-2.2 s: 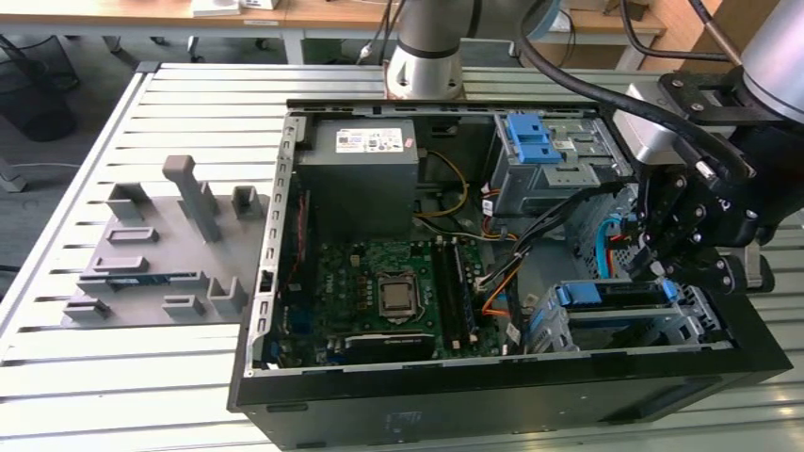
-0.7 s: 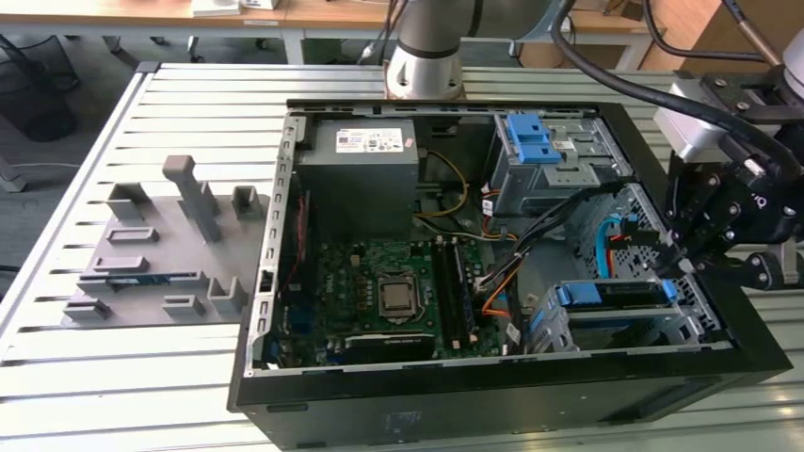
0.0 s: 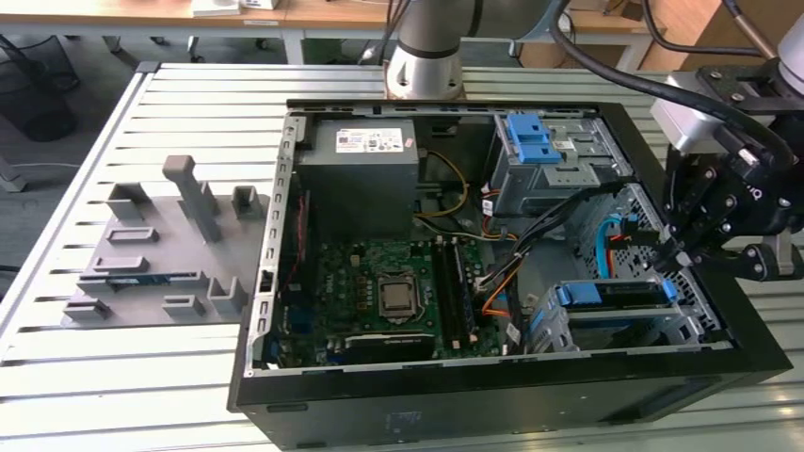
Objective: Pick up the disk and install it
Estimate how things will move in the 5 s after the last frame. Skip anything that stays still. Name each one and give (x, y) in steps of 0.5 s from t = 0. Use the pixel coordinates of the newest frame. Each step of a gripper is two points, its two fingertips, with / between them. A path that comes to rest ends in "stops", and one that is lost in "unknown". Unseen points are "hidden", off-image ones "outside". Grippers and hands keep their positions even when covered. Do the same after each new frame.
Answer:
gripper: (667, 263)/(668, 264) (666, 256)/(666, 257) (663, 249)/(663, 250) (659, 242)/(659, 243) (655, 235)/(655, 236) (651, 227)/(651, 228) (652, 227)/(655, 233) (656, 229)/(660, 236) (658, 230)/(661, 236) (652, 226)/(660, 238) (647, 220)/(653, 232)

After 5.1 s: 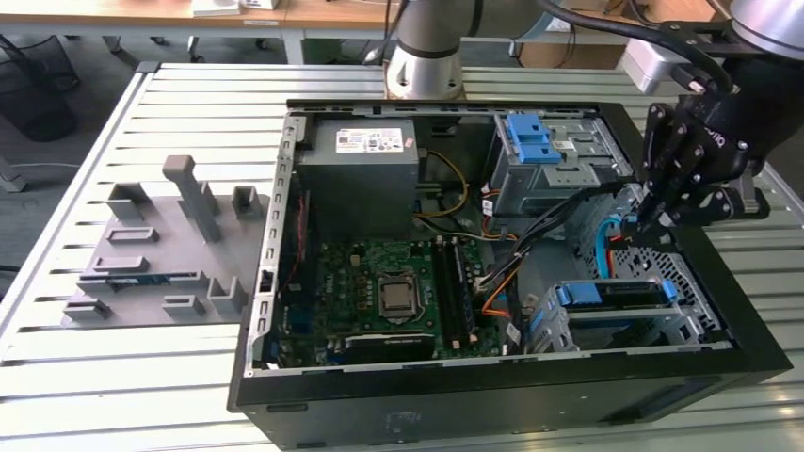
gripper: (646, 220)/(653, 232) (647, 227)/(654, 239) stops

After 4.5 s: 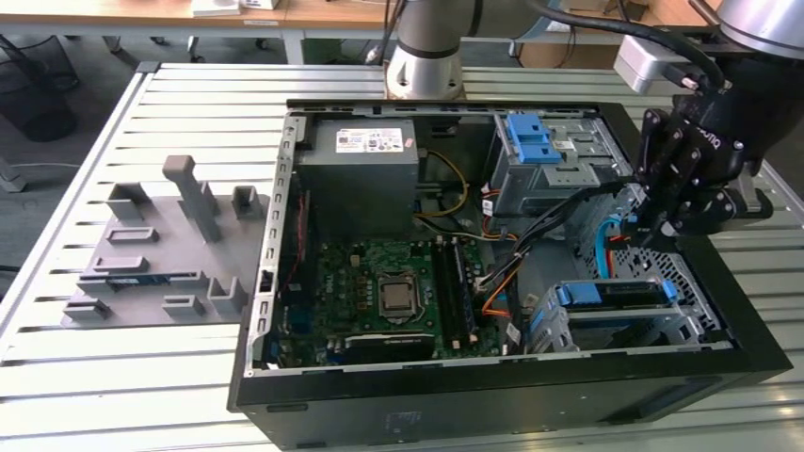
gripper: (645, 225)/(656, 243) (644, 225)/(656, 243) (644, 227)/(655, 244) (643, 229)/(654, 247) (641, 231)/(652, 249) (640, 233)/(651, 249) (642, 238)/(646, 244) (637, 232)/(641, 237) (639, 237)/(642, 243) (642, 247)/(645, 253) (641, 253)/(644, 259)

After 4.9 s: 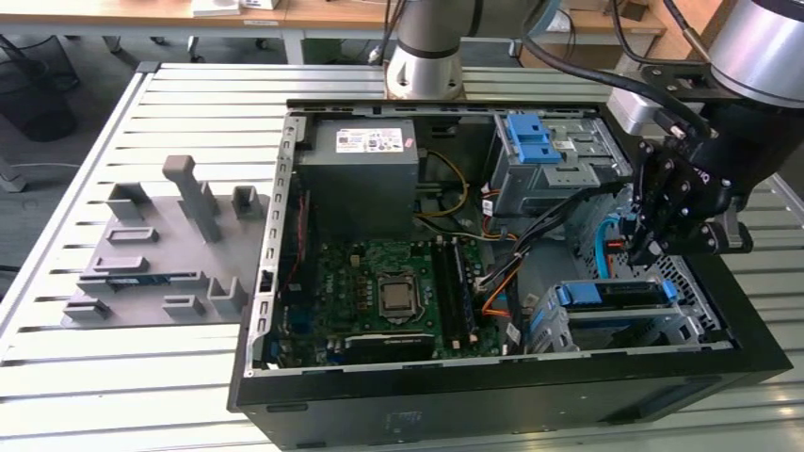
gripper: (641, 252)/(644, 258) (642, 261)/(645, 267) (642, 268)/(645, 274) (643, 271)/(646, 277) (643, 273)/(646, 279) (642, 274)/(645, 281) stops

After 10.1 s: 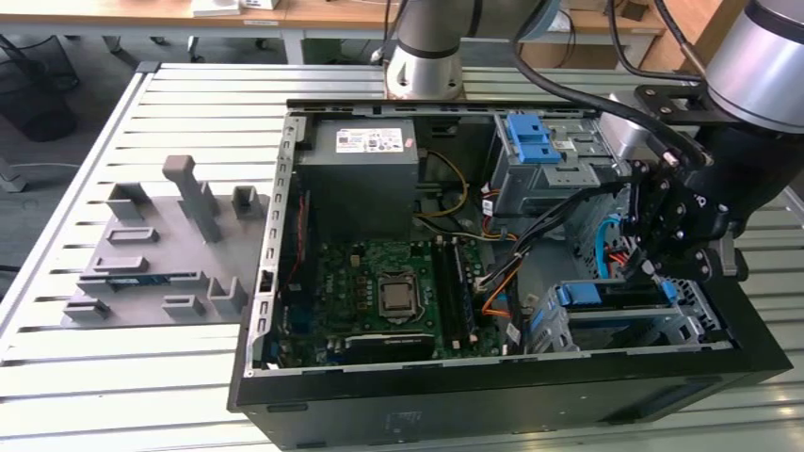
gripper: (638, 275)/(638, 275) (640, 271)/(641, 272) (642, 269)/(642, 270) (636, 269)/(637, 270) (640, 264)/(640, 264) (643, 254)/(643, 255) (640, 250)/(640, 250) (633, 247)/(634, 247) (629, 236)/(629, 237) (631, 228)/(631, 228) (629, 220)/(629, 220)

